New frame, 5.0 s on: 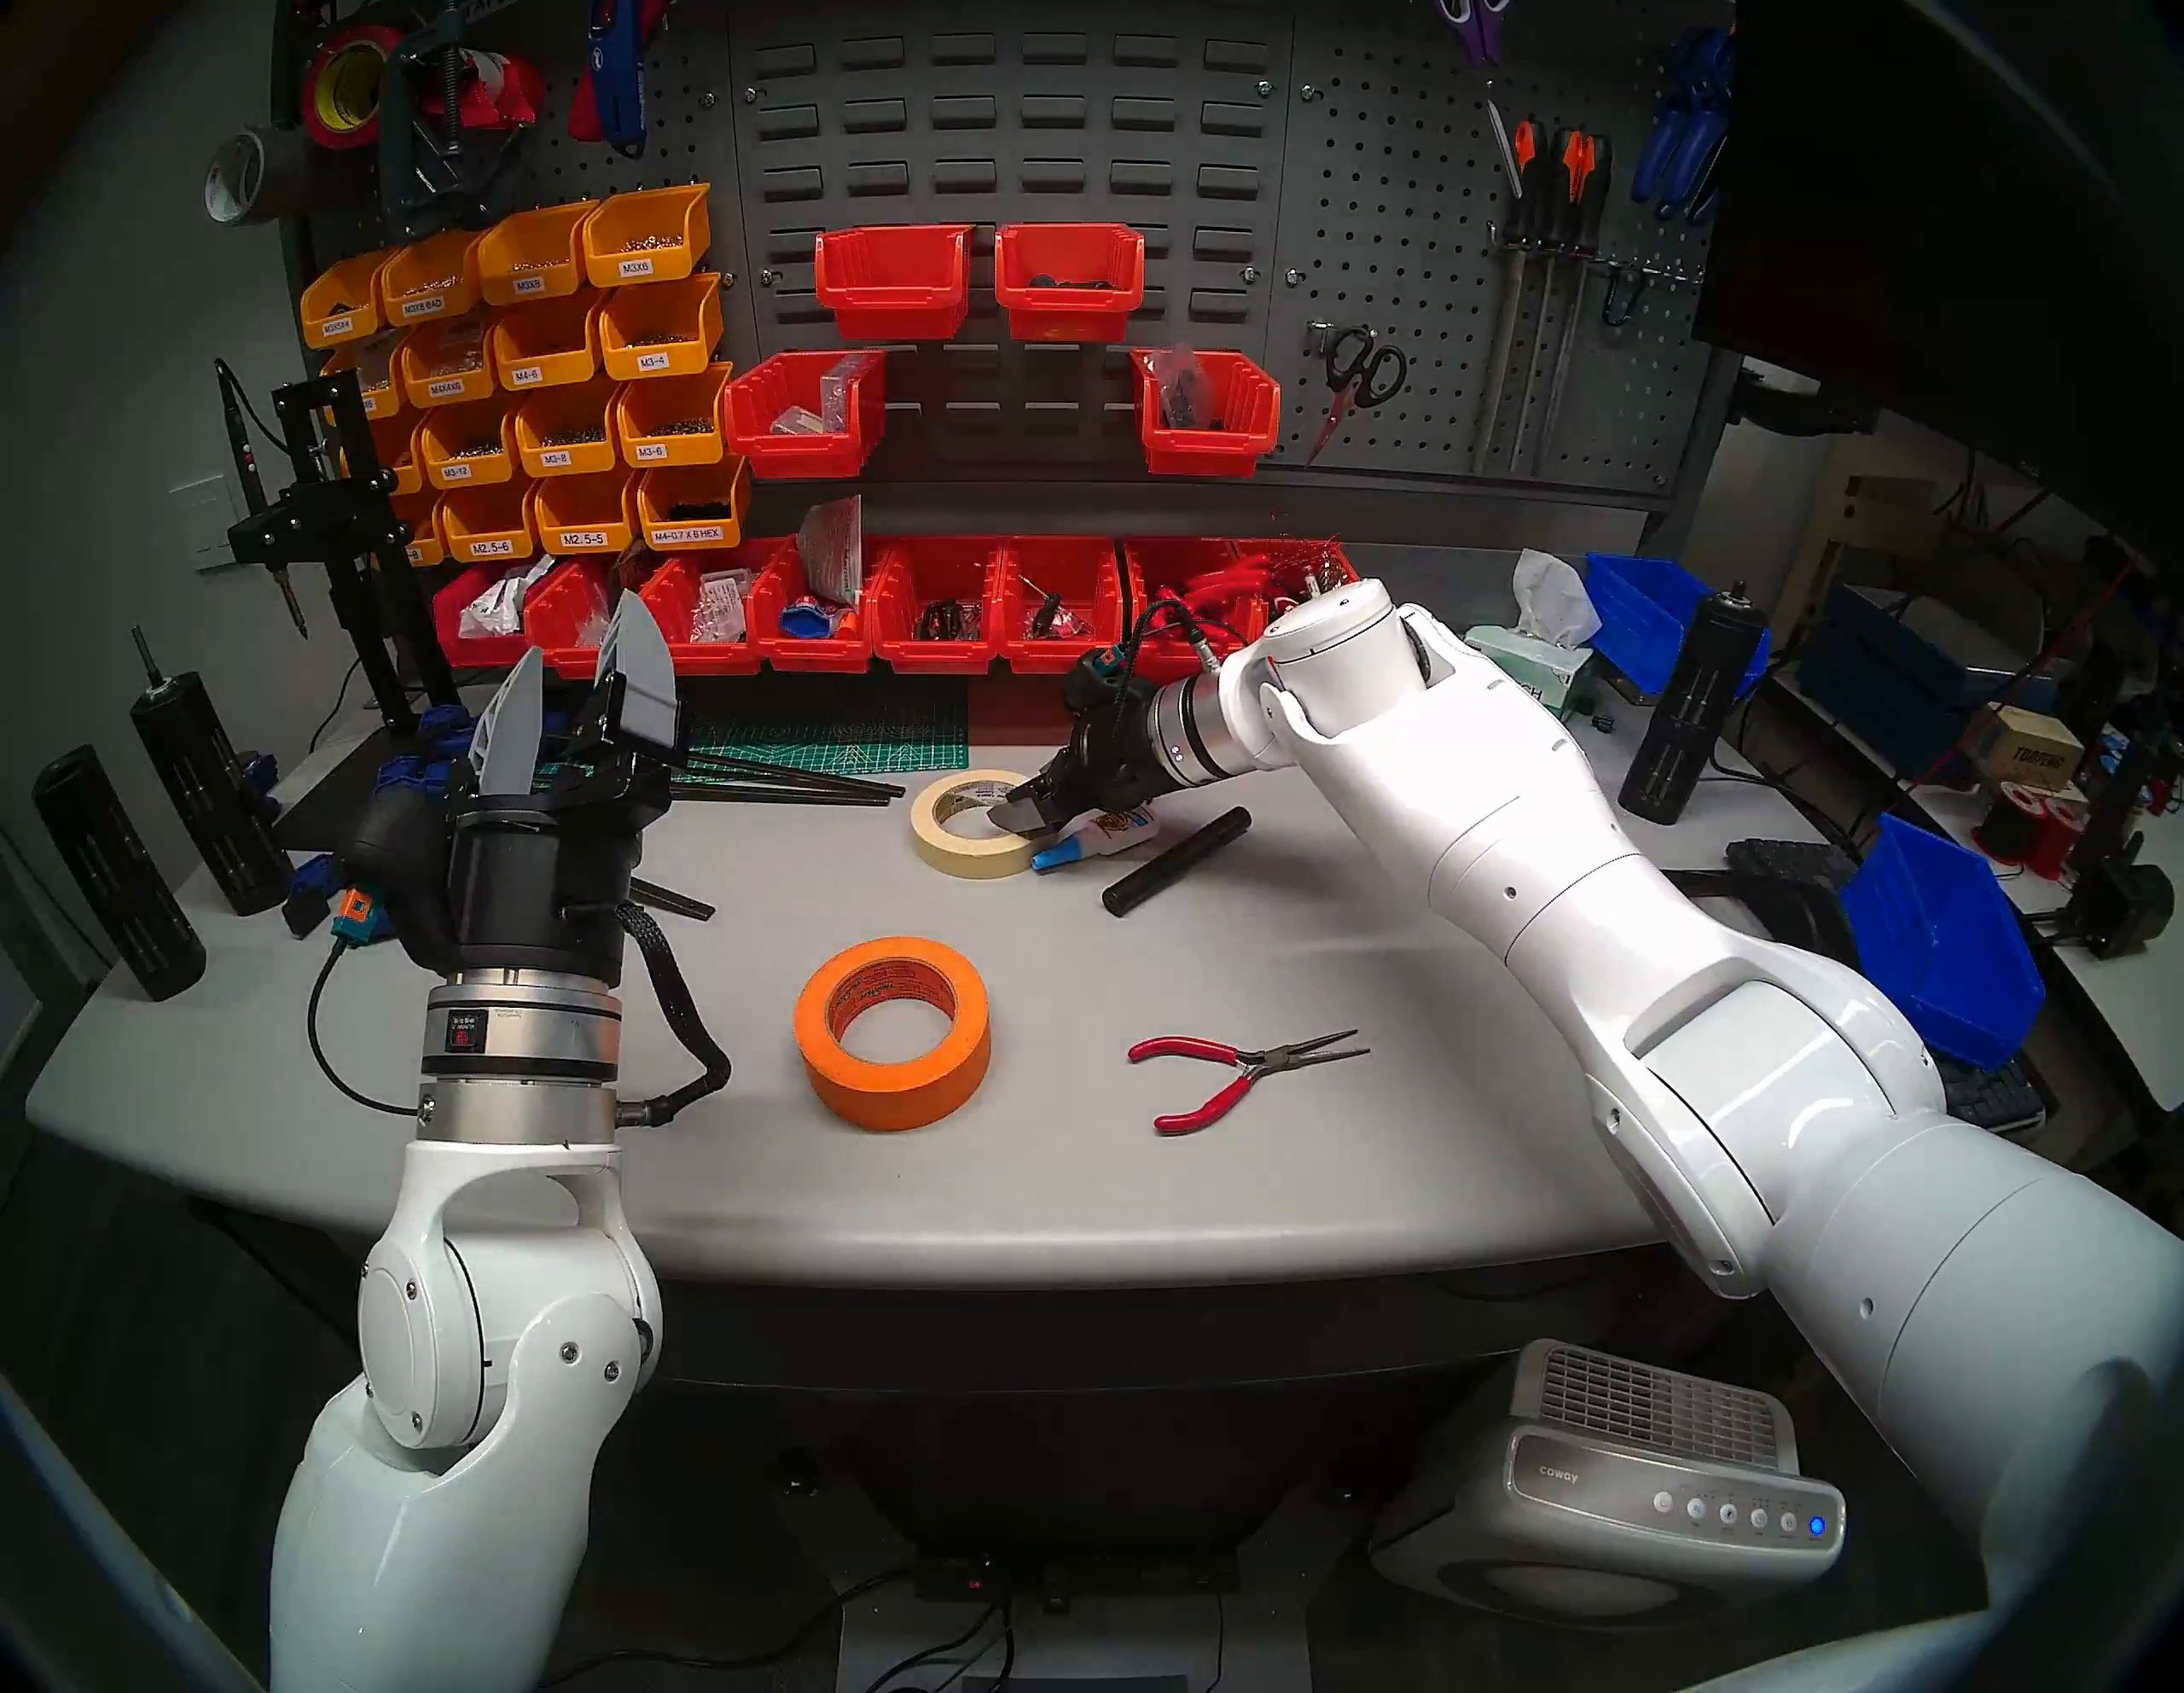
cream masking tape roll: (983, 819) (996, 826) (962, 765) (1011, 665) (1066, 585) (1133, 521) (1233, 466) (1333, 433) (1390, 440) (1397, 414) (1405, 392)
robot's right gripper: (1076, 766)/(1025, 810) (1054, 775)/(1040, 788) (1028, 717)/(1023, 723) (1070, 629)/(1067, 633) (1153, 531)/(1149, 535) (1219, 488)/(1214, 493) (1332, 438)/(1326, 442) (1449, 439)/(1440, 442) (1503, 458)/(1494, 459) (1488, 442)/(1480, 443) (1507, 411)/(1499, 412)

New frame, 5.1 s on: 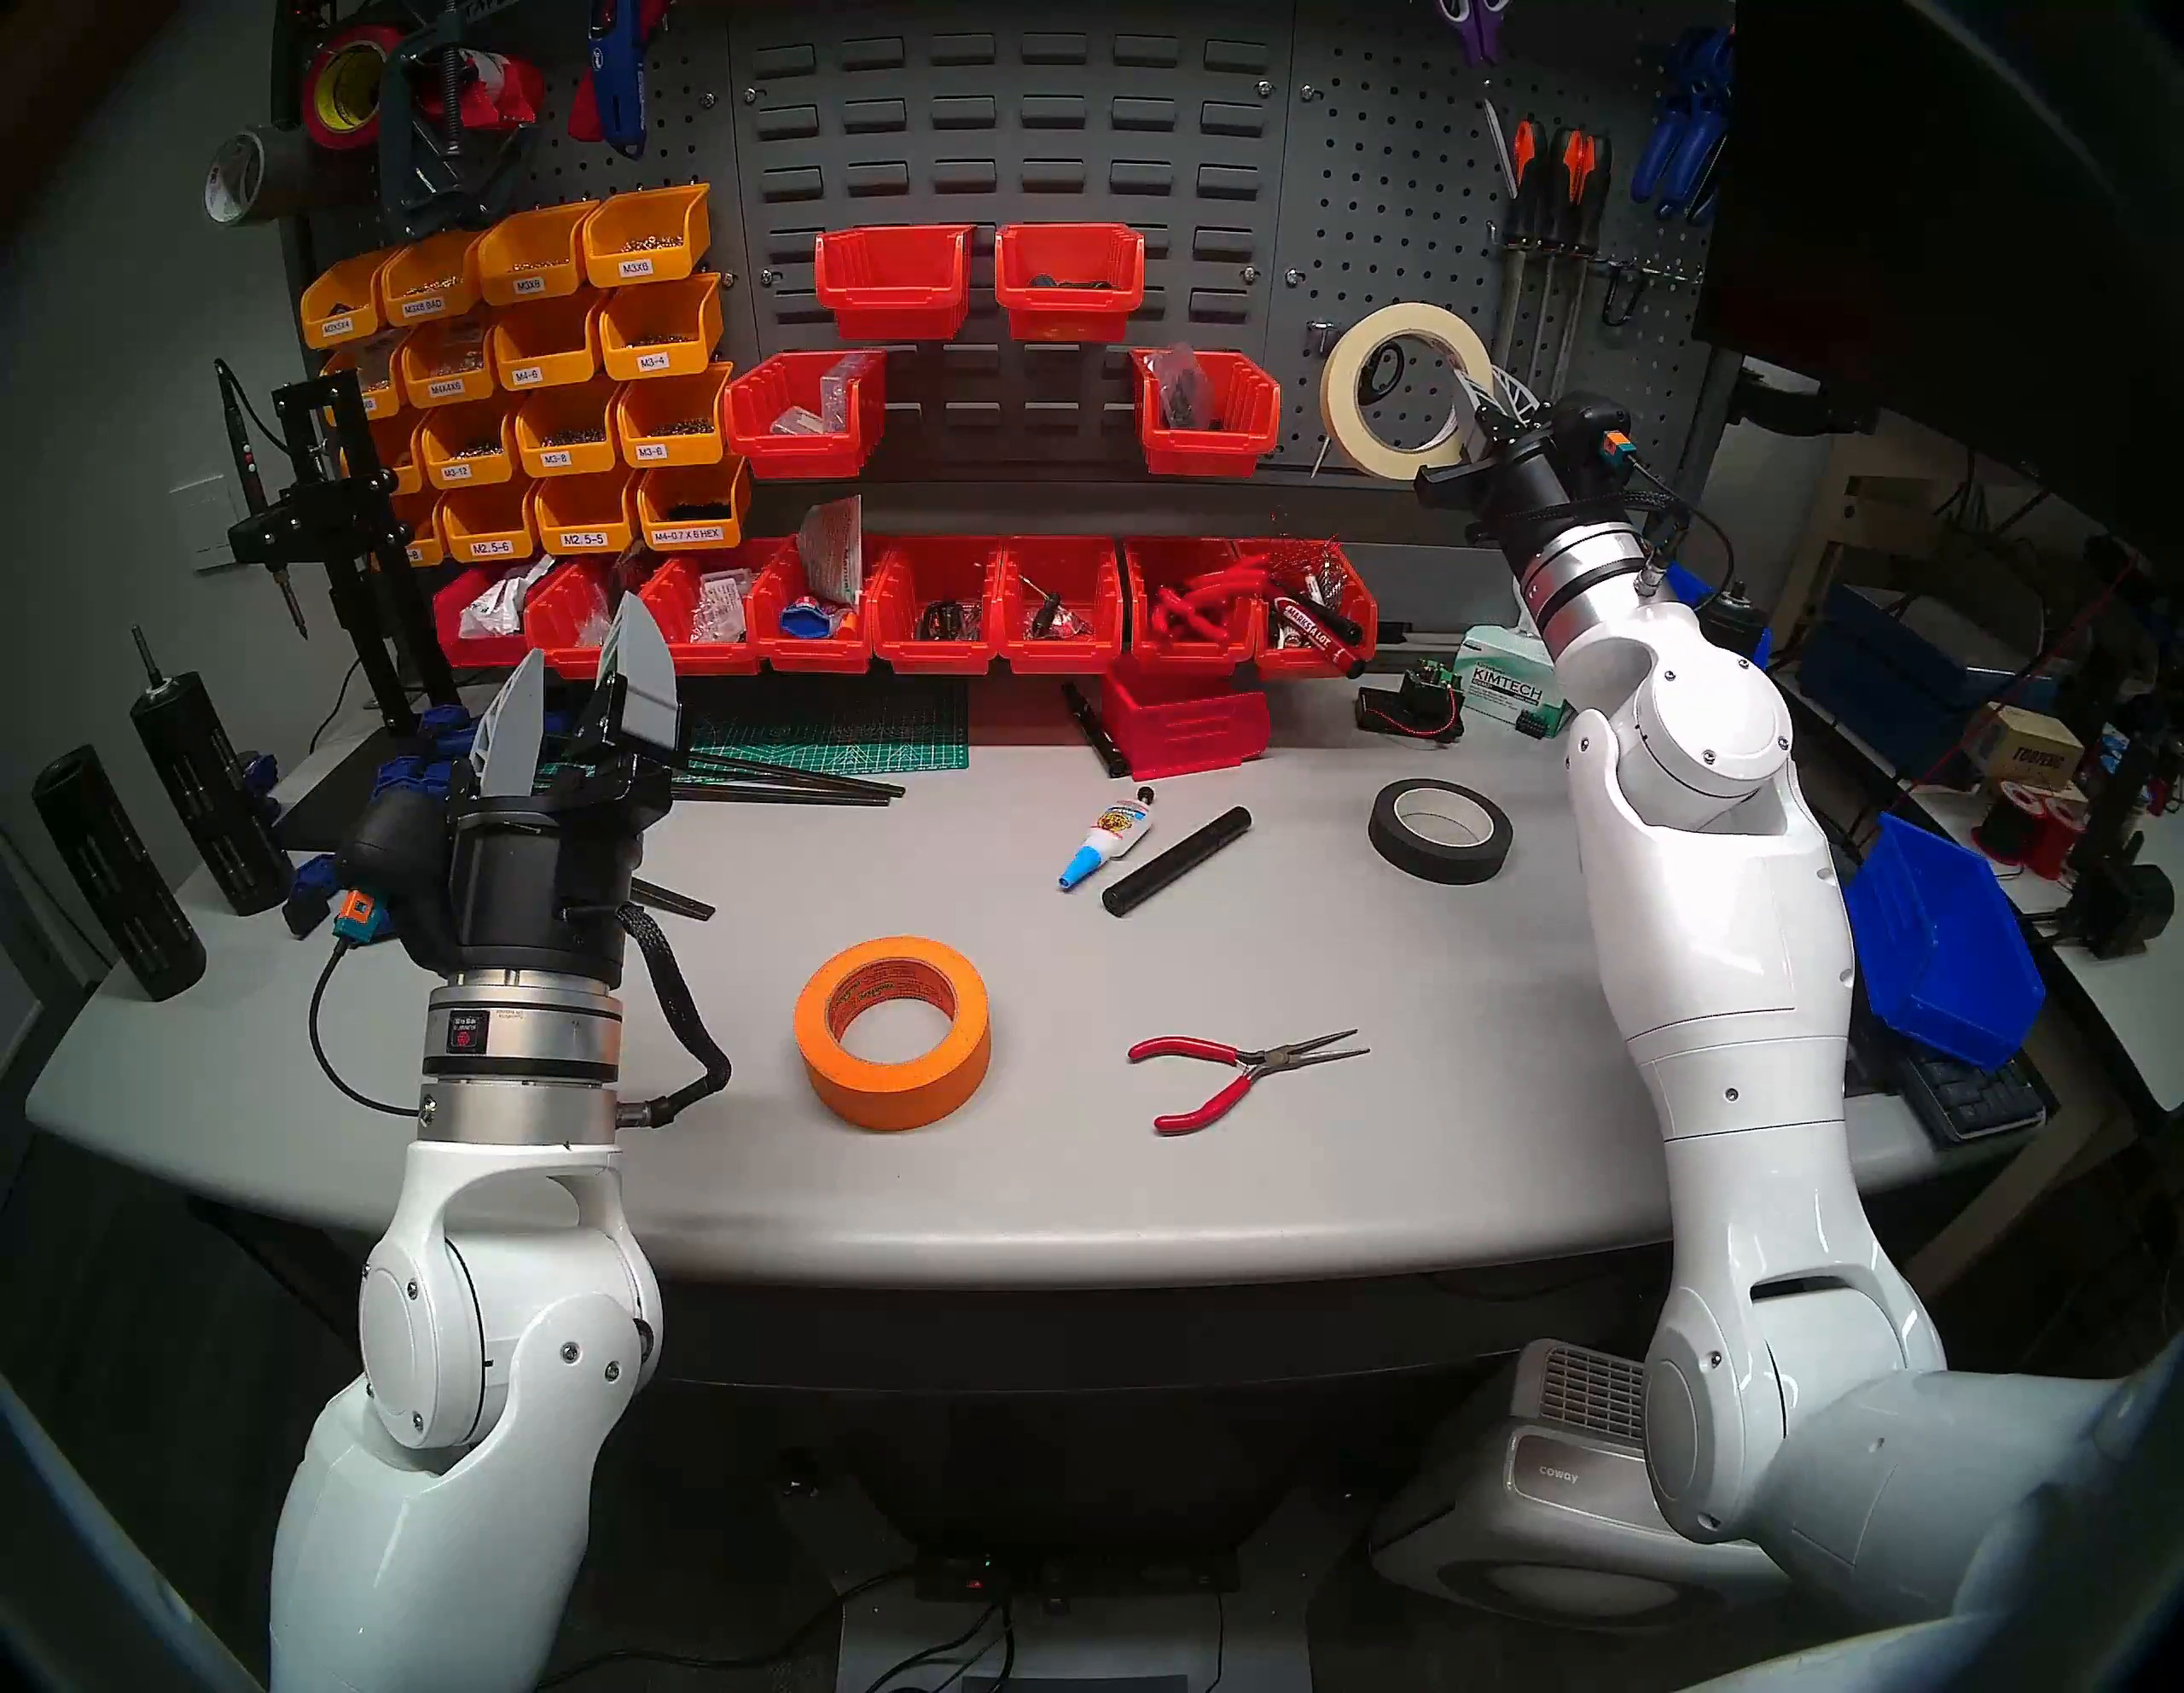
cream masking tape roll: (1406, 389) (1413, 358) (1394, 366) (1376, 374) (1367, 381) (1352, 380) stops
robot's right gripper: (1504, 410)/(1496, 411) (1509, 375)/(1501, 376) (1486, 388)/(1479, 389) (1451, 382)/(1443, 382) (1455, 397)/(1447, 398) (1435, 403)/(1428, 403) (1420, 396)/(1414, 397) (1431, 390)/(1415, 392) (1486, 364)/(1391, 381) (1486, 397)/(1391, 423) (1453, 420)/(1357, 454)

